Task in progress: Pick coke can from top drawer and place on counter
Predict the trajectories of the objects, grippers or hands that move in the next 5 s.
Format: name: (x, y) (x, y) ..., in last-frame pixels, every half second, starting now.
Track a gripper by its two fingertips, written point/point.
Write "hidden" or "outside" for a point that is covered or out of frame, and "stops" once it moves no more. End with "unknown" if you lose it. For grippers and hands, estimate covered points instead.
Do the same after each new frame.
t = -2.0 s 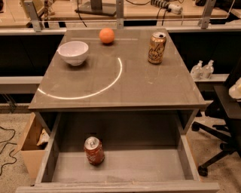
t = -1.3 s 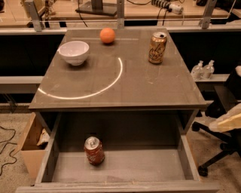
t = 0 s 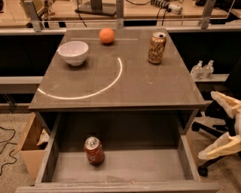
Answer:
robot gripper: (199, 156)/(212, 93) (182, 165)/(194, 104) (166, 175)/(177, 115) (146, 174)/(157, 118) (129, 173)/(140, 120) (116, 172)/(128, 120) (112, 171)/(124, 119) (105, 172)/(115, 120) (100, 173)/(109, 122) (96, 174)/(104, 123) (93, 175)/(100, 124)

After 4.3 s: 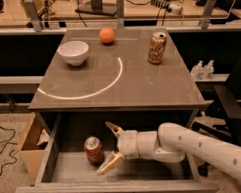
red coke can: (94, 151) (94, 151) (94, 151) (94, 152) (93, 153) (93, 153) (93, 153) (94, 151) (97, 146) (101, 133) (104, 109)
robot gripper: (97, 173)/(106, 123) (94, 174)/(101, 123) (90, 172)/(96, 127) (85, 169)/(90, 132) (82, 163)/(84, 140) (82, 162)/(83, 141) (82, 161)/(83, 141) (83, 159)/(84, 139) (86, 153)/(87, 132) (88, 140)/(90, 119) (88, 116)/(92, 93)

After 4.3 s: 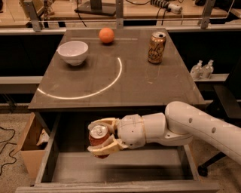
red coke can: (100, 141) (103, 117) (106, 93) (108, 72) (109, 57) (116, 57) (123, 64) (124, 67) stops
robot gripper: (88, 149)/(89, 127) (88, 124)/(91, 102) (89, 99)/(93, 76) (90, 77)/(95, 55) (93, 60)/(99, 40) (102, 58)/(107, 41) (111, 63)/(116, 49) (112, 66)/(117, 54) (113, 67)/(117, 55) (111, 69)/(117, 55) (110, 71)/(117, 55)

